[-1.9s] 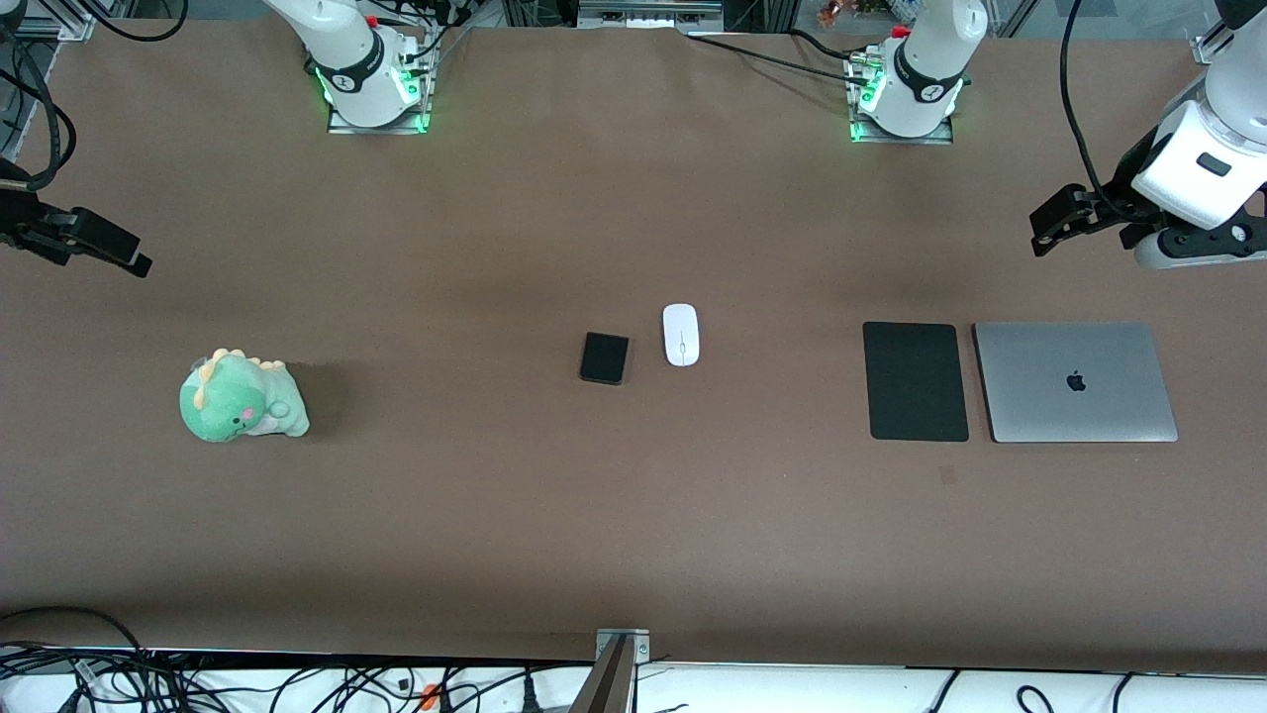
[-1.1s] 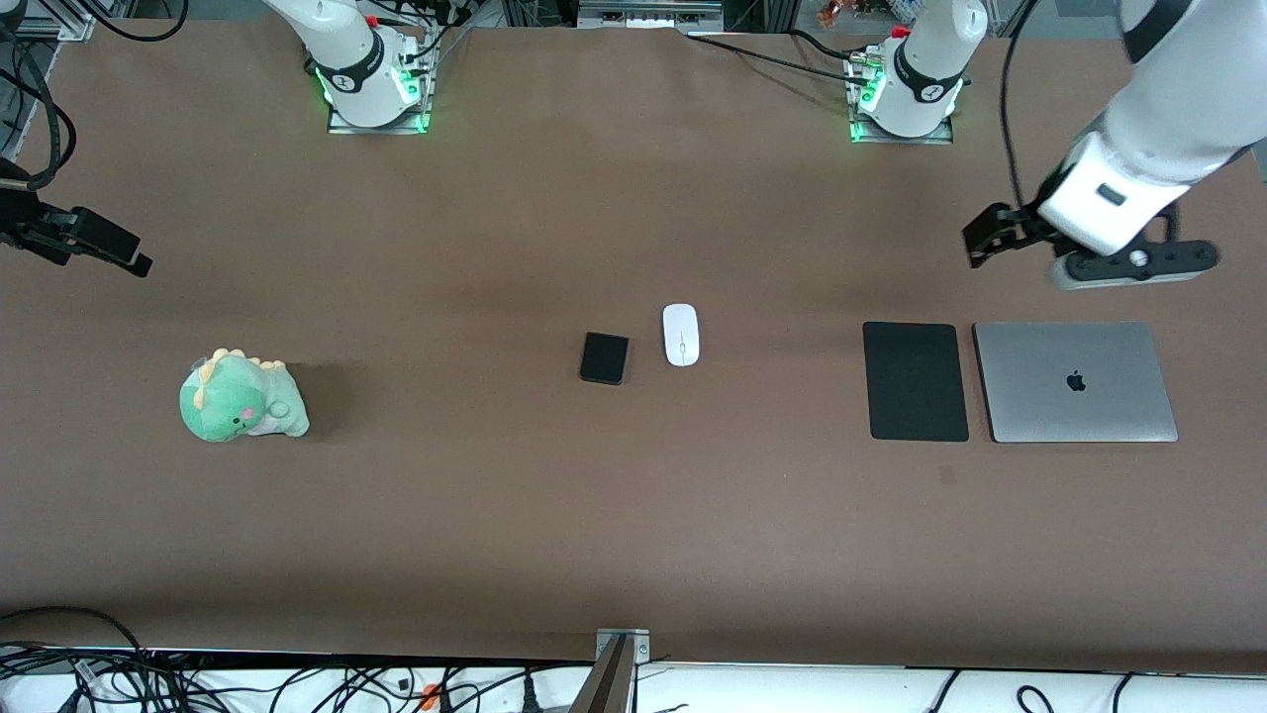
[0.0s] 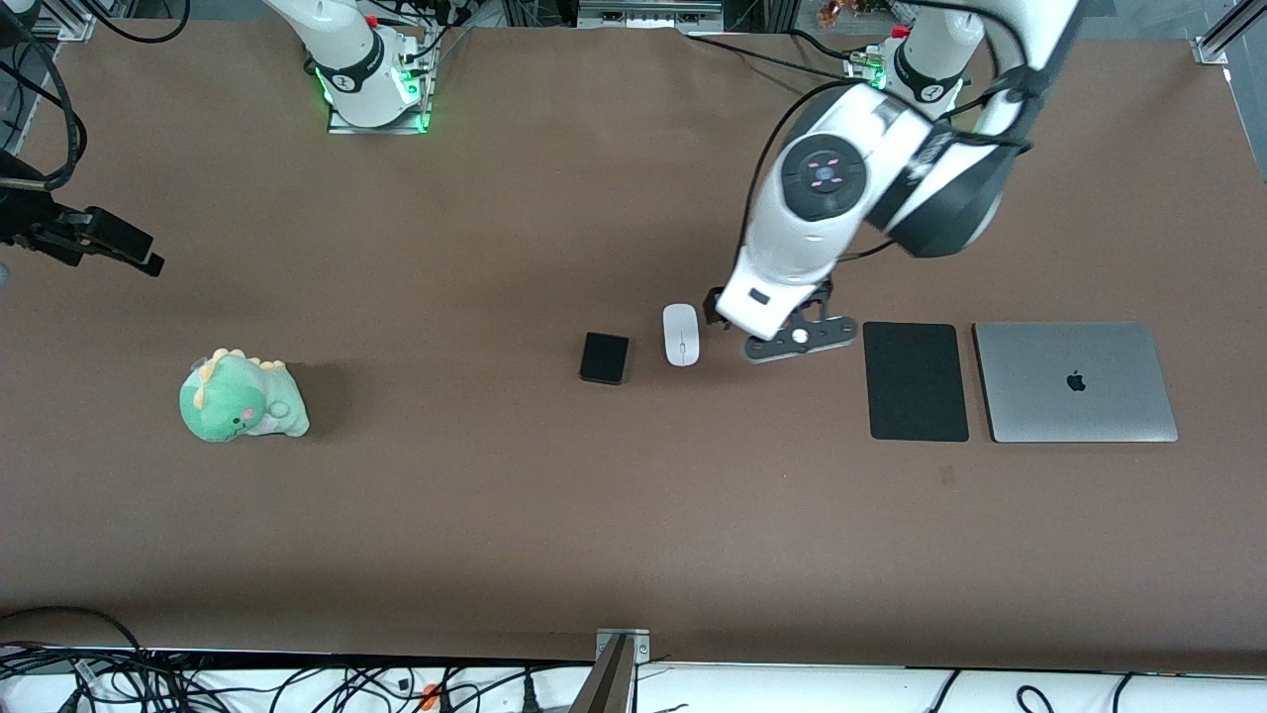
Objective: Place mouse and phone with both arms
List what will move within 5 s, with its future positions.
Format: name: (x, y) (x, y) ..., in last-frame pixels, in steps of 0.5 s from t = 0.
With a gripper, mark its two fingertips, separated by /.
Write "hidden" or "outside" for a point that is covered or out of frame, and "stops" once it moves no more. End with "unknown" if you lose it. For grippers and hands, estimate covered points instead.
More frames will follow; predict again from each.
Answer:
robot's left gripper: (723, 323)/(786, 310) (677, 335)/(734, 323) (664, 336)/(717, 324) (652, 336)/(703, 326) (655, 339)/(705, 331) (655, 339)/(704, 331) (657, 340)/(706, 332) (656, 342)/(705, 334) (657, 342)/(704, 334) (662, 342)/(700, 336) (668, 343)/(700, 338)
robot's right gripper: (86, 260)/(159, 269) (119, 254)/(191, 261) (171, 265)/(242, 268) (192, 274)/(261, 276) (201, 277)/(270, 279) stops

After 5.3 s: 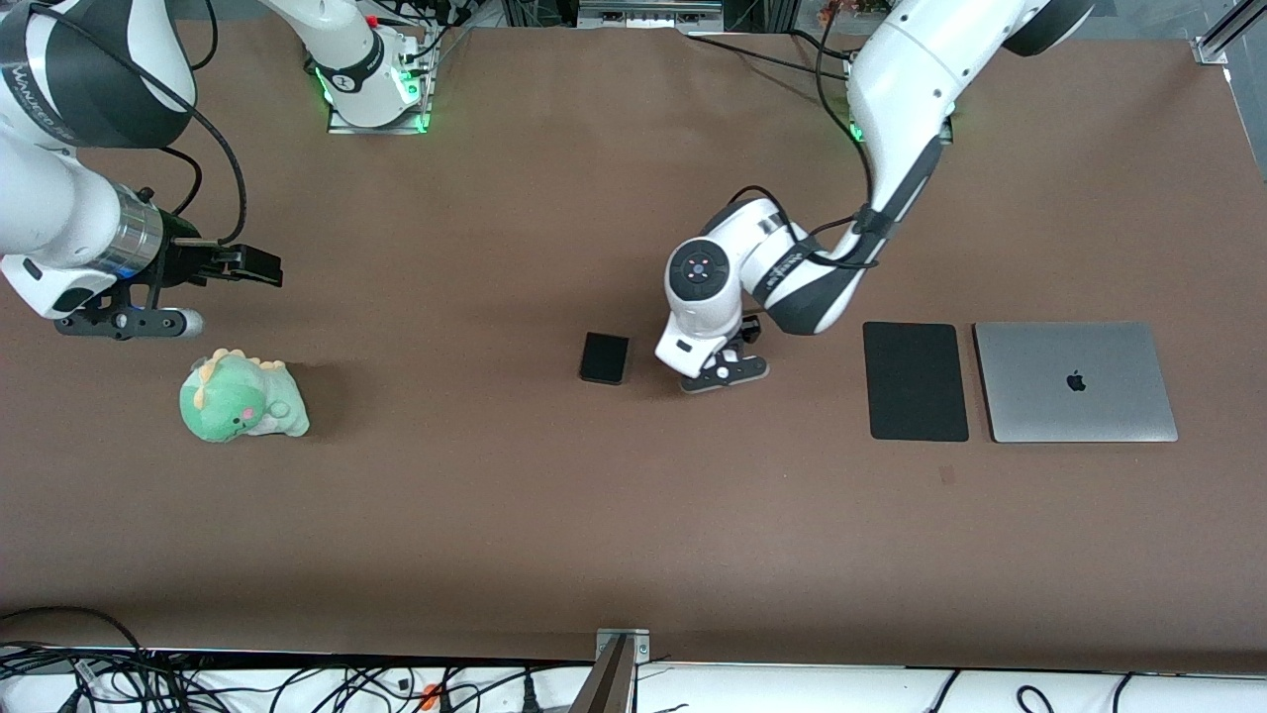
white computer mouse: hidden hidden (873, 386) (913, 386) (923, 385) stops
small black phone: (604, 358) (604, 358) (604, 358) (604, 358) (604, 358) (604, 358) (604, 358) (604, 358) (604, 358) (542, 389) (442, 408)
robot's left gripper: (700, 354)/(733, 346) (782, 390)/(816, 378) (867, 403)/(902, 393) (898, 398)/(933, 393) (911, 395)/(946, 392) (907, 388)/(941, 387) (908, 387)/(942, 386) (906, 393)/(959, 391) (958, 405)/(1021, 399) (1026, 384)/(1099, 369) (1066, 332)/(1146, 314)
robot's right gripper: (207, 278)/(276, 280) (210, 281)/(279, 283) (280, 305)/(347, 311) (427, 336)/(487, 351) (519, 352)/(574, 365) (564, 352)/(616, 361) (578, 352)/(628, 358) (578, 356)/(626, 360) (580, 358)/(622, 361) (513, 388)/(558, 387) (410, 409)/(457, 409)

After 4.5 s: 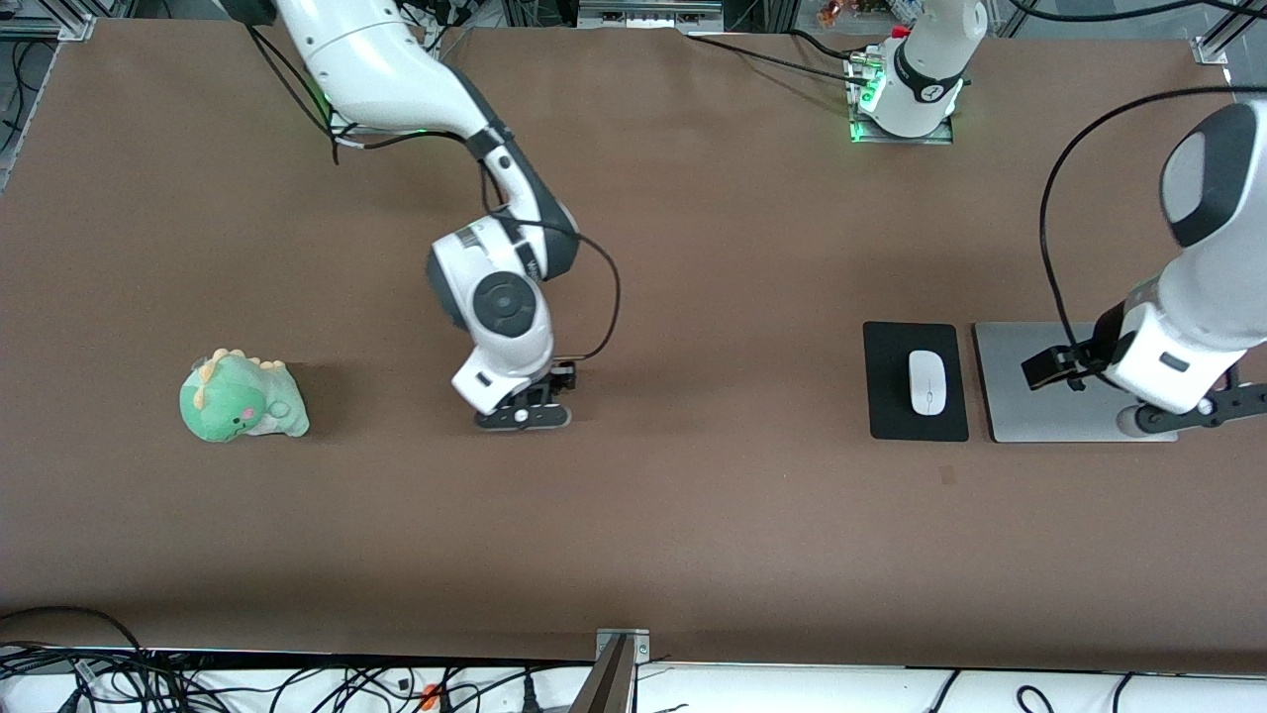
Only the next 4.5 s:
small black phone: (536, 392) (433, 409) (383, 412) (370, 412) stops
robot's left gripper: (1030, 382)/(1103, 367) (1068, 328)/(1149, 310) (1065, 302)/(1147, 284) (1068, 263)/(1153, 246) (1062, 230)/(1148, 215) (1065, 219)/(1149, 206) (1057, 219)/(1140, 207) (1054, 223)/(1138, 210) stops
robot's right gripper: (506, 391)/(552, 389) (404, 409)/(451, 409) (351, 408)/(394, 409) (338, 410)/(389, 410) (336, 410)/(387, 411) (316, 400)/(371, 401) (221, 346)/(282, 347) (140, 283)/(208, 286) (86, 257)/(160, 262) (73, 250)/(149, 255)

